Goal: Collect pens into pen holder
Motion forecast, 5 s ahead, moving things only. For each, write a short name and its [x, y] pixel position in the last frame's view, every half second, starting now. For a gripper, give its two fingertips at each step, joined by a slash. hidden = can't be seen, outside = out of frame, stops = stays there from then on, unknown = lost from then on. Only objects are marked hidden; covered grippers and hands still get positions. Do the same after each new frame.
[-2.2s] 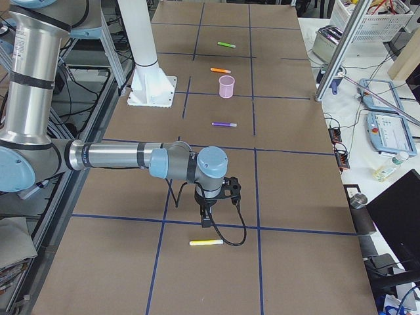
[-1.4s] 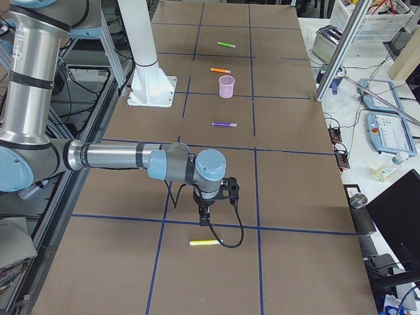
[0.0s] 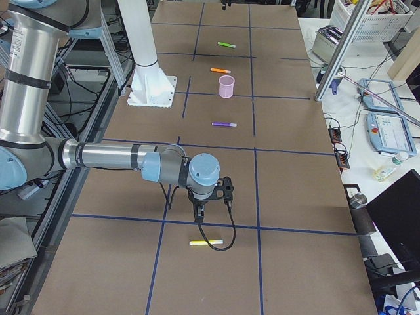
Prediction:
green pen: [226, 45] [226, 45] [226, 45] [227, 45] [227, 45] [227, 45] [229, 43] [229, 49] [229, 59] [231, 66] [234, 74]
robot's left gripper: [228, 9]/[223, 12] [229, 25]/[223, 29] [230, 36]/[225, 41] [230, 41]/[225, 47] [229, 44]/[225, 48] [227, 46]/[226, 47] [230, 46]/[229, 47] [229, 50]/[228, 51] [230, 61]/[229, 62] [236, 69]/[235, 70] [235, 75]/[234, 76]

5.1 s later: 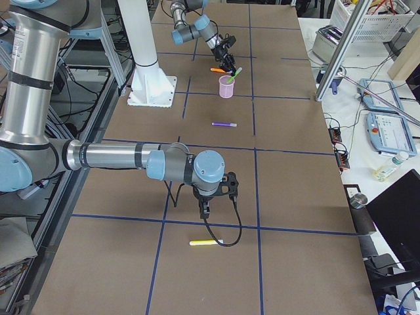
yellow pen: [206, 242] [206, 242] [206, 242] [206, 242] [206, 242] [206, 242] [206, 242] [206, 242] [213, 216] [222, 187] [228, 156]
robot's left gripper: [235, 75]/[233, 77] [235, 71]/[229, 79] [233, 67]/[227, 75] [231, 65]/[225, 72] [232, 64]/[226, 71] [234, 59]/[229, 65] [233, 57]/[229, 63] [233, 56]/[229, 62] [233, 55]/[229, 62] [232, 53]/[227, 59] [233, 52]/[228, 58]
robot's right gripper: [201, 189]/[203, 212] [201, 190]/[202, 213] [202, 206]/[204, 229] [208, 225]/[209, 247] [211, 228]/[212, 248] [210, 229]/[211, 248] [208, 232]/[208, 250] [206, 236]/[206, 249] [209, 238]/[209, 242] [218, 213]/[219, 216] [229, 153]/[230, 157]

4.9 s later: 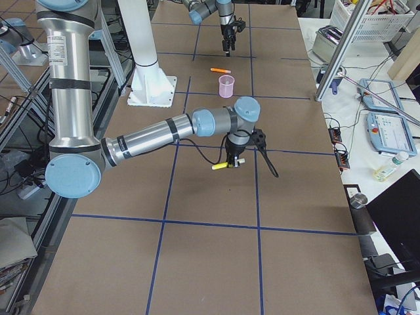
yellow pen: [228, 164] [228, 123] [227, 81] [228, 69] [229, 73] hidden hidden hidden hidden hidden hidden
robot's left gripper: [232, 52]/[228, 58] [234, 50]/[229, 56] [237, 45]/[231, 51] [237, 44]/[231, 50] [237, 44]/[231, 50] [236, 47]/[230, 53] [230, 59]/[225, 65] [224, 64]/[220, 71] [224, 67]/[220, 74] [223, 70]/[221, 74] [223, 71]/[222, 73]
robot's right gripper: [228, 164]/[229, 168] [233, 114]/[234, 118] [230, 73]/[230, 76] [230, 67]/[230, 69] [230, 70]/[231, 74] [227, 60]/[228, 72] [224, 64]/[225, 79] [223, 78]/[224, 93] [222, 80]/[223, 95] stops

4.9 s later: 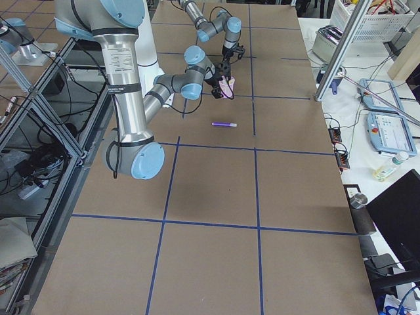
orange pen: hidden hidden [227, 63] [229, 65] [232, 67] [234, 69] hidden hidden hidden hidden hidden
robot's left gripper: [223, 71]/[222, 73] [224, 69]/[223, 70] [231, 62]/[230, 64] [242, 60]/[241, 61] [236, 66]/[235, 67] [235, 70]/[234, 71] [235, 67]/[232, 71] [236, 64]/[231, 70] [238, 50]/[233, 58] [236, 41]/[230, 49] [235, 37]/[229, 44]
robot's right gripper: [222, 81]/[222, 97] [221, 82]/[221, 97] [222, 83]/[222, 99] [223, 86]/[223, 102] [224, 87]/[223, 103] [224, 87]/[223, 103] [224, 89]/[223, 105] [223, 104]/[222, 119] [230, 110]/[228, 123] [232, 115]/[232, 128] [229, 115]/[229, 125]

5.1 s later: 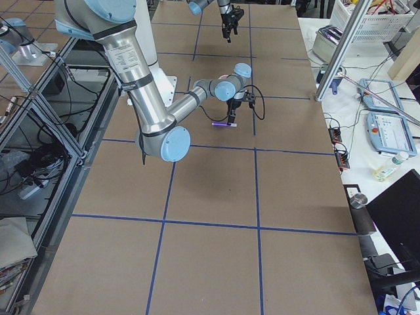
purple pen: [224, 124] [224, 124] [224, 124] [224, 123] [224, 122] [226, 102] [227, 82] [229, 66] [230, 68] [231, 69] hidden
robot's right gripper: [228, 115]/[228, 125] [226, 118]/[227, 127] [226, 121]/[226, 128] [225, 123]/[225, 128] [225, 122]/[225, 124] [227, 102]/[227, 104] [229, 75]/[229, 77] [230, 64]/[231, 66] [233, 68]/[233, 70] stops

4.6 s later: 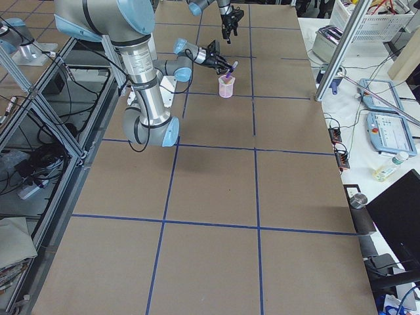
purple pen: [232, 70] hidden hidden hidden hidden [227, 81] stops
robot's left gripper: [235, 38]/[229, 45] [235, 38]/[229, 45] [235, 39]/[229, 46] [237, 37]/[231, 44] [243, 25]/[237, 30] [242, 6]/[239, 12] outside outside outside stops
robot's right gripper: [232, 69]/[233, 72] [230, 66]/[231, 71] [228, 62]/[230, 74] [234, 86]/[237, 99] [238, 116]/[241, 131] [249, 157]/[252, 175] [246, 198]/[251, 220] [229, 217]/[233, 241] [221, 219]/[224, 244] [222, 198]/[221, 222] [218, 194]/[219, 216]

